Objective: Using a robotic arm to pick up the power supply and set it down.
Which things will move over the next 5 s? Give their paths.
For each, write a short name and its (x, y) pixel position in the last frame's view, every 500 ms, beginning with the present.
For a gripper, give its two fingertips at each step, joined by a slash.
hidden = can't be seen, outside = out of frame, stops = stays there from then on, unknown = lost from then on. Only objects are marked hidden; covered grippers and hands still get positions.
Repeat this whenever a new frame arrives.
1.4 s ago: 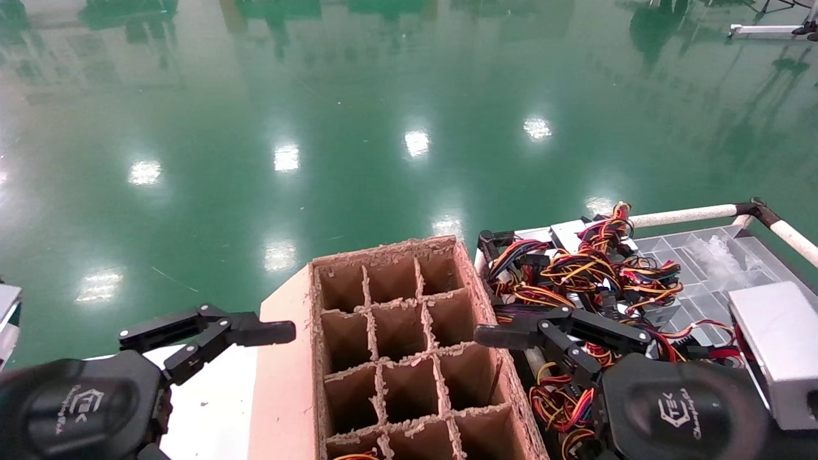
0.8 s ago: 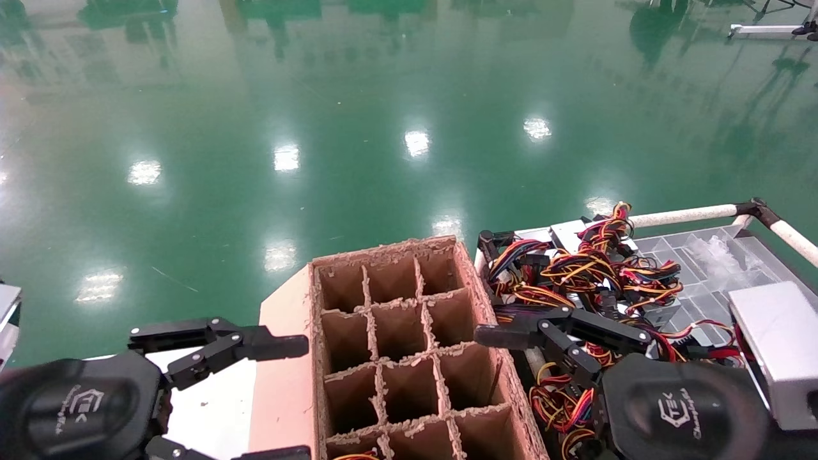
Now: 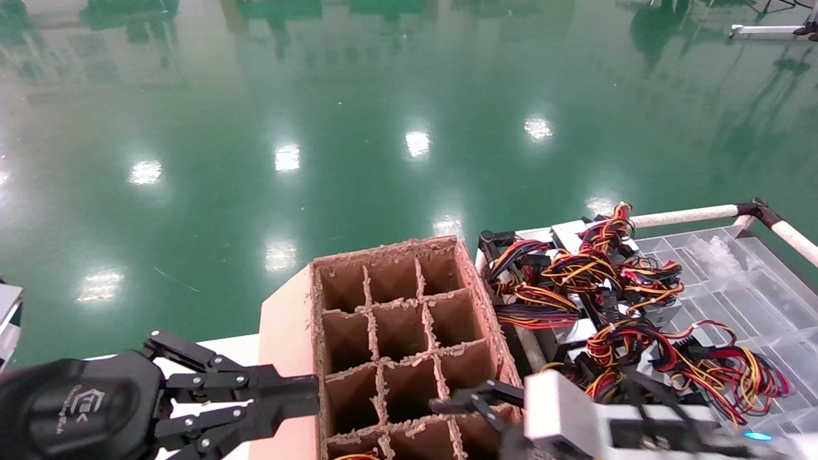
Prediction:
grey power supply with coloured cables: (359, 457) (359, 457) (359, 457) (359, 457) (358, 456) (370, 418) (501, 291) (697, 220) hidden hidden (806, 422)
robot's left gripper: (316, 405)/(315, 378) (316, 395)/(316, 387) (316, 401)/(316, 381) (310, 429)/(310, 359) outside/(298, 338) outside/(292, 331) stops
robot's right gripper: outside/(436, 427) outside/(386, 437) outside/(371, 458) outside outside (392, 405)/(393, 401) (517, 244)/(519, 240) (789, 144)/(792, 140) outside outside outside

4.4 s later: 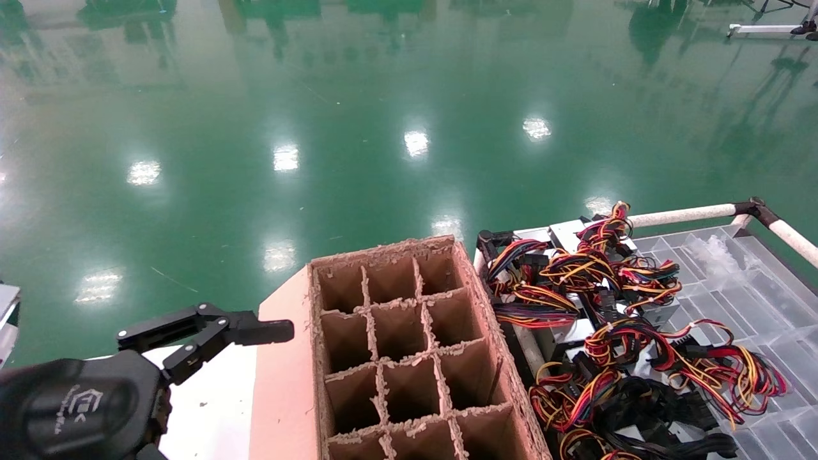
grey power supply with coloured cables: hidden (810, 422) (790, 423) (785, 435) (777, 449) (771, 455) (771, 455) (771, 450) stops
robot's right gripper: outside outside outside outside outside outside outside outside outside outside (753, 444)/(754, 368)

